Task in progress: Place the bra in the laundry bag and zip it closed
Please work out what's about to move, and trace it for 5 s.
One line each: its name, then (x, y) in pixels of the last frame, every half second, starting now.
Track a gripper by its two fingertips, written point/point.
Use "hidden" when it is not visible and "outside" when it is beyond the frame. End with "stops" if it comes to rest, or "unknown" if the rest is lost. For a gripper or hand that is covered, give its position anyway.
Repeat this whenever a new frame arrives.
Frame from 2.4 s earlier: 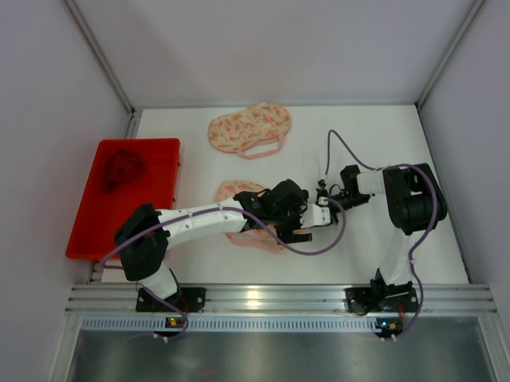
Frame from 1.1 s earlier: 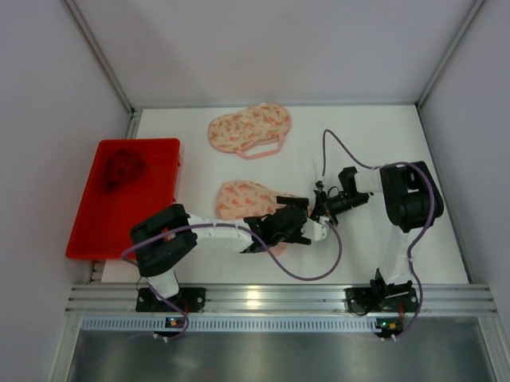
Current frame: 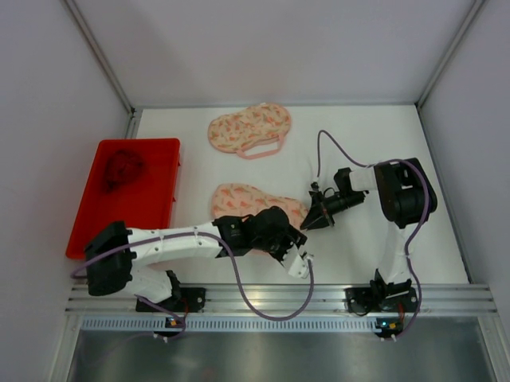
pink floral laundry bag: (256, 213) (255, 213) (255, 213) (254, 213) (254, 215) (261, 221) (270, 220) (274, 220) (278, 219) (277, 217) (273, 213)
robot's left gripper: (299, 233)/(292, 247) (310, 246)/(300, 254) (304, 236)/(297, 242) (300, 236)/(300, 236) (291, 243)/(291, 243) (299, 240)/(299, 240) (308, 223)/(308, 223) (307, 234)/(307, 234) (285, 252)/(285, 252) (285, 254)/(285, 254) (288, 242)/(288, 242)
robot's right gripper: (300, 230)/(301, 230) (300, 229)/(300, 229) (299, 229)/(299, 230) (299, 229)/(299, 230) (299, 227)/(299, 227) (301, 206)/(309, 219) (306, 207)/(314, 220) (302, 223)/(302, 224) (312, 217)/(312, 217) (312, 206)/(323, 222) (296, 221)/(305, 232)

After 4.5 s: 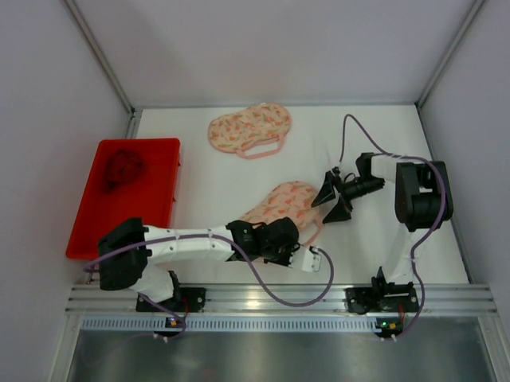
pink floral laundry bag: (277, 217) (273, 213) (268, 209) (266, 208) (264, 207) (264, 206) (264, 204) (264, 200) (264, 199) (264, 198) (267, 196)
robot's left gripper: (286, 252)/(286, 252) (288, 241)/(288, 241) (285, 234)/(285, 234) (282, 228)/(282, 229) (271, 207)/(277, 232) (266, 215)/(272, 240) (259, 212)/(266, 236) (256, 209)/(261, 233) (254, 203)/(259, 228) (261, 204)/(265, 227) (263, 199)/(266, 222)
robot's right gripper: (312, 207)/(323, 222) (295, 221)/(304, 232) (282, 220)/(288, 225) (276, 216)/(277, 216) (279, 217)/(279, 217) (279, 216)/(279, 216) (281, 219)/(281, 219) stops

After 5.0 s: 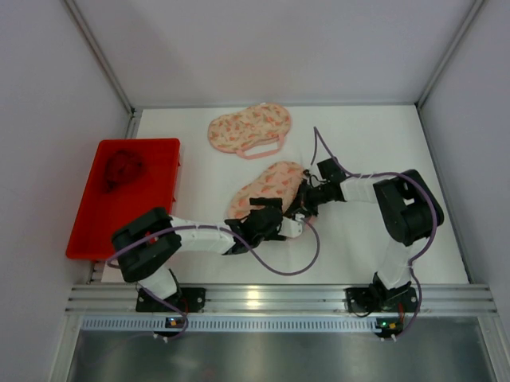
robot's left gripper: (263, 199)/(266, 222) (262, 200)/(265, 224) (268, 220)/(267, 237) (285, 242)/(278, 249) (300, 235)/(291, 242) (281, 235)/(273, 241) (276, 233)/(271, 236) (268, 238)/(268, 238) (270, 249)/(270, 249) (291, 237)/(291, 237) (296, 236)/(296, 236)
robot's right gripper: (283, 218)/(283, 218) (283, 218)/(283, 219) (283, 218)/(283, 218) (283, 218)/(283, 218) (283, 219)/(283, 219) (283, 219)/(283, 219) (283, 219)/(283, 219) (285, 218)/(285, 218) (288, 215)/(288, 215) (291, 205)/(304, 213) (294, 223)/(296, 225)

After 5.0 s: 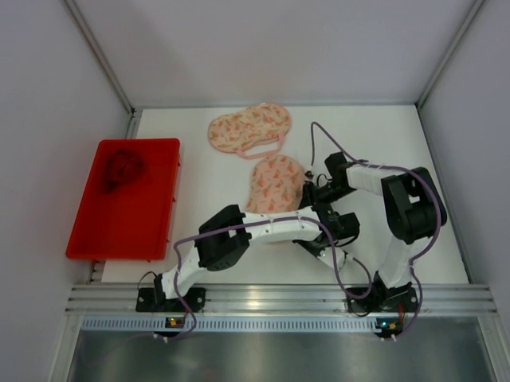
pink floral laundry bag: (276, 198) (267, 204) (259, 204) (255, 195) stops
robot's left gripper: (296, 236)/(296, 236) (287, 255)/(287, 255) (284, 256)/(284, 256) (287, 244)/(287, 244) (297, 233)/(291, 244) (255, 187)/(265, 217) (260, 211)/(265, 238) (266, 205)/(270, 231) (269, 210)/(270, 236) (266, 209)/(268, 234) (265, 208)/(268, 233)
robot's right gripper: (293, 222)/(297, 225) (302, 220)/(302, 220) (296, 205)/(307, 213) (291, 218)/(302, 228) (287, 225)/(287, 225) stops

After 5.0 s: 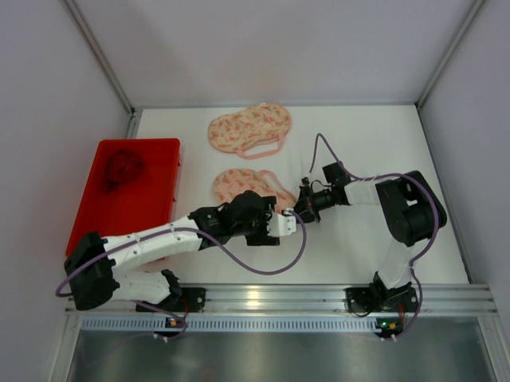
pink floral laundry bag: (253, 195) (251, 196) (247, 199) (245, 201) (245, 201) (245, 201) (245, 201) (245, 202) (245, 206) (251, 205) (278, 193)
robot's left gripper: (265, 207)/(268, 233) (265, 199)/(269, 224) (267, 205)/(269, 231) (266, 228)/(263, 249) (290, 228)/(282, 239) (283, 238)/(270, 247) (279, 232)/(268, 239) (273, 234)/(272, 234) (262, 247)/(261, 247) (259, 253)/(258, 253) (269, 227)/(260, 252)
robot's right gripper: (284, 223)/(284, 223) (281, 224)/(281, 224) (279, 224)/(279, 224) (277, 218)/(277, 218) (277, 220)/(277, 220) (277, 221)/(277, 221) (277, 221)/(277, 221) (277, 221)/(277, 222) (281, 222)/(281, 222) (285, 228)/(285, 228) (306, 215)/(306, 215)

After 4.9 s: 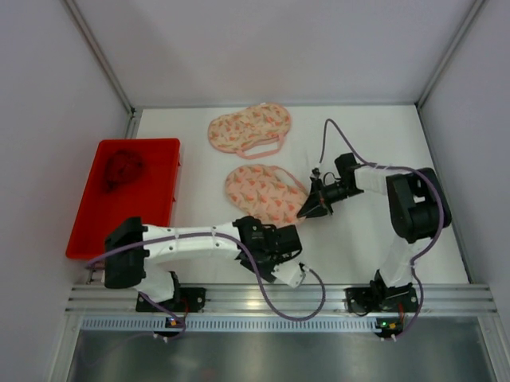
pink floral laundry bag: (265, 197) (320, 183) (371, 156) (379, 149) (382, 146) (385, 147) (390, 142) (392, 142) (392, 146) stops
robot's left gripper: (265, 242)/(253, 260) (260, 202)/(261, 230) (253, 187)/(264, 211) (252, 187)/(264, 210) (241, 177)/(259, 194) (233, 166)/(254, 178) (244, 150)/(257, 161) (254, 147)/(262, 157) (257, 153)/(260, 156) (276, 193)/(276, 193) (278, 161)/(288, 170)
robot's right gripper: (298, 217)/(298, 217) (340, 209)/(340, 209) (383, 188)/(384, 188) (391, 180)/(404, 194) (389, 162)/(409, 167) (358, 144)/(378, 144) (369, 142)/(390, 139) (362, 144)/(379, 143) (361, 153)/(379, 151) (373, 137)/(393, 135) (372, 166)/(392, 166)

